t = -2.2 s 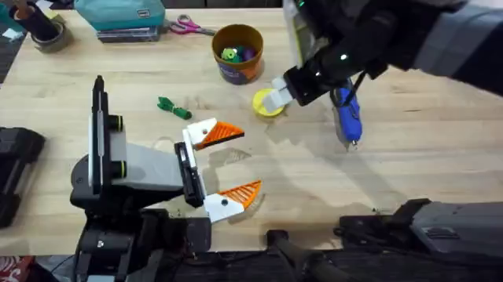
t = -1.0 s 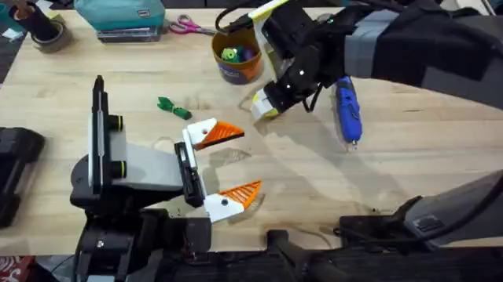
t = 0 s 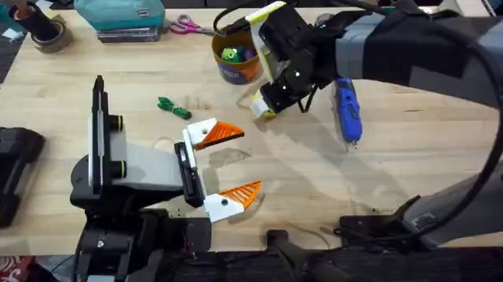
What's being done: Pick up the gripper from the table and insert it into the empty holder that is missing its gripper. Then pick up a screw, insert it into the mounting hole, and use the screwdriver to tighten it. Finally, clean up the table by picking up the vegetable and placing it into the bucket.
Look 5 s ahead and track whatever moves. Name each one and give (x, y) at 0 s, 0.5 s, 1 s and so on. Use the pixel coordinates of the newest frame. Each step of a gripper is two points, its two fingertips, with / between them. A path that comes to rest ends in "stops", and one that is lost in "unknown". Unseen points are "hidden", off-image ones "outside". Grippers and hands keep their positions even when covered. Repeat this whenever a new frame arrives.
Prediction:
small black screw: hidden hidden hidden hidden hidden hidden hidden hidden hidden (274, 84) (295, 69)
robot's right gripper: (262, 111)/(280, 100) (261, 112)/(277, 102) (262, 112)/(276, 104) (261, 112)/(274, 104) (263, 111)/(272, 105) (264, 112)/(272, 108) (266, 110)/(269, 108) (267, 109)/(267, 109) (269, 111)/(269, 111) (271, 85)/(271, 85) (304, 52)/(304, 52)

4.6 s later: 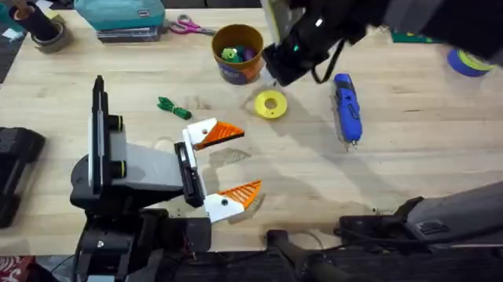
small black screw: (274, 84) (300, 65) (315, 53) hidden hidden hidden hidden hidden hidden hidden hidden
robot's right gripper: (273, 80)/(273, 80) (313, 47)/(313, 47) (310, 39)/(310, 39) (245, 75)/(245, 75) (216, 96)/(216, 96) (206, 85)/(206, 85) (197, 108)/(197, 108) (191, 107)/(191, 107) (195, 117)/(195, 117) (200, 121)/(200, 121) (196, 125)/(196, 125)

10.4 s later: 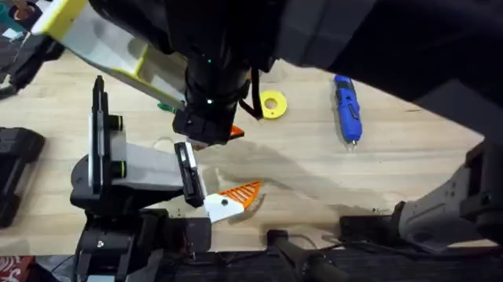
robot's right gripper: (202, 132)/(202, 132) (198, 152)/(213, 105) (197, 151)/(213, 103) (194, 149)/(211, 100) (200, 140)/(215, 101) (198, 143)/(213, 108) (202, 144)/(214, 114) (203, 136)/(209, 119) (205, 128)/(205, 128) (206, 128)/(206, 128) (208, 133)/(208, 133)

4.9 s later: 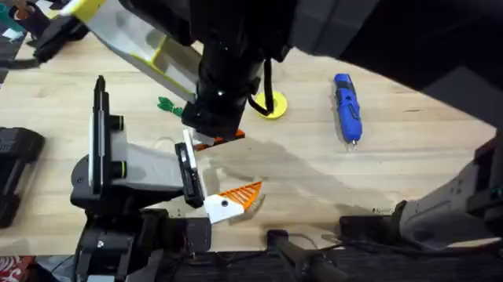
small black screw: hidden hidden hidden hidden (205, 132) (205, 132) (206, 133) (208, 142) (210, 150) (211, 155) (211, 155)
robot's left gripper: (245, 136)/(262, 181) (245, 136)/(262, 180) (245, 136)/(261, 180) (245, 136)/(262, 180) (245, 136)/(262, 180) (245, 136)/(262, 180) (245, 136)/(262, 180) (245, 136)/(262, 180) (253, 157)/(253, 157) stops
robot's right gripper: (208, 133)/(208, 133) (208, 135)/(208, 135) (199, 157)/(217, 113) (200, 146)/(221, 98) (238, 129)/(261, 86) (288, 148)/(302, 97) (295, 161)/(301, 114) (294, 161)/(300, 113) (294, 161)/(300, 113) (326, 111)/(363, 89) (361, 80)/(407, 76)

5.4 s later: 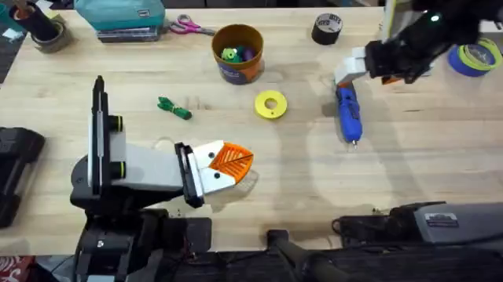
blue electric screwdriver: (348, 109) (348, 109) (348, 109) (348, 109) (349, 110) (357, 88) (364, 28) (314, 5) (267, 17) (225, 35) (191, 49)
robot's right gripper: (342, 84)/(381, 82) (328, 90)/(361, 88) (330, 100)/(361, 98) (328, 98)/(359, 96) (343, 98)/(346, 98) (349, 90)/(349, 90) outside outside outside outside outside

